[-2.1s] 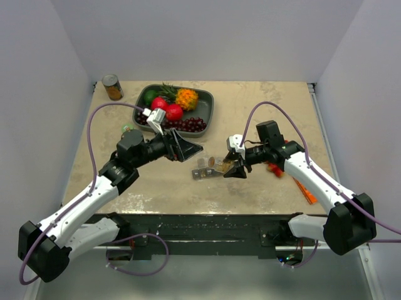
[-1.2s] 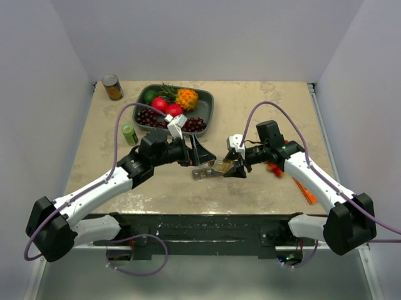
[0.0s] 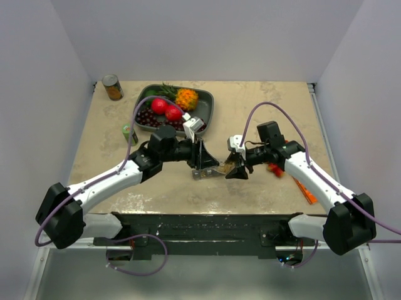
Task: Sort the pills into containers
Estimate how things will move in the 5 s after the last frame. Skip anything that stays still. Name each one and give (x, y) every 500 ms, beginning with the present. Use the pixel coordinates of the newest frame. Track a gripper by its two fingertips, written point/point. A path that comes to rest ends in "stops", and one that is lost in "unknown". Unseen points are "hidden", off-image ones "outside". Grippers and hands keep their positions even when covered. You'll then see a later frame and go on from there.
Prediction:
robot's left gripper: (215, 160)/(219, 164) (216, 155)/(219, 164) (199, 140)/(208, 157) (185, 138)/(197, 145) (199, 154)/(211, 152) (200, 154)/(212, 148) (203, 152)/(214, 144) (206, 157)/(218, 151) (211, 162)/(221, 159) (215, 162)/(221, 163) (217, 155)/(222, 173)

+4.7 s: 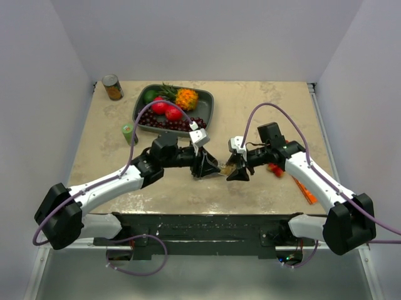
robot's left gripper: (218, 163)/(221, 170) (206, 149)/(216, 169) (193, 149)/(205, 148) (208, 159)/(219, 156) (215, 159)/(220, 159) (217, 157)/(219, 166) (195, 143)/(206, 155) (202, 160)/(210, 159) (209, 158)/(220, 156) (213, 156)/(225, 154) (213, 159)/(222, 158)

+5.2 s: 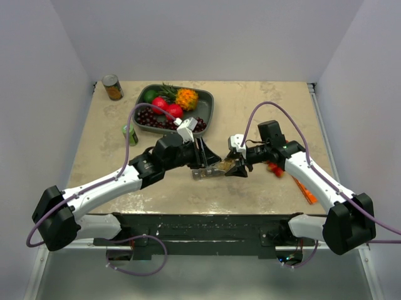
robot's left gripper: (214, 159)/(221, 159) (215, 158)/(220, 169) (186, 137)/(202, 149) (197, 153)/(211, 151) (203, 158)/(218, 155) (210, 159)/(222, 157) (214, 158)/(220, 159) (209, 152)/(217, 163) (209, 153)/(219, 166) (216, 162)/(222, 169) (216, 162)/(221, 167)

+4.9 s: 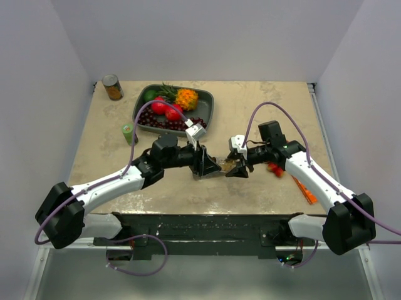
clear pill bottle: (224, 164) (224, 164) (193, 152) hidden hidden (116, 143) (116, 143) hidden (116, 143) stops
robot's left gripper: (216, 162)/(221, 168) (216, 162)/(220, 167) (181, 153)/(188, 154) (124, 147)/(134, 145) (113, 147)/(122, 144) (106, 145)/(120, 138) (105, 135)/(122, 128) (149, 145)/(161, 146) (171, 162)/(181, 162) (184, 167)/(193, 168) (188, 156)/(193, 156)
robot's right gripper: (226, 174)/(224, 162) (226, 174)/(224, 161) (226, 177)/(225, 154) (227, 175)/(226, 153) (227, 175)/(226, 152) (227, 175)/(226, 152) (227, 174)/(226, 152) (228, 175)/(227, 154) (229, 175)/(227, 154) (230, 178)/(226, 157) (227, 178)/(223, 164)

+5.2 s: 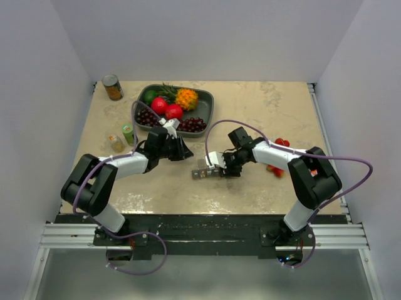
robot's left gripper: (190, 154)/(193, 154) (196, 153)/(197, 153) (204, 162)/(204, 162) (204, 170)/(204, 170) (204, 158)/(204, 158) (205, 168)/(205, 168) (205, 162)/(205, 162) (201, 176)/(201, 176) (194, 155)/(198, 156) (152, 133)/(172, 139) (133, 129)/(156, 135)
robot's right gripper: (226, 176)/(223, 166) (225, 174)/(223, 166) (225, 174)/(223, 165) (224, 173)/(222, 165) (224, 173)/(222, 164) (224, 173)/(222, 164) (224, 173)/(222, 164) (223, 171)/(222, 163) (223, 174)/(222, 160) (238, 153)/(244, 132) (261, 111)/(286, 100)

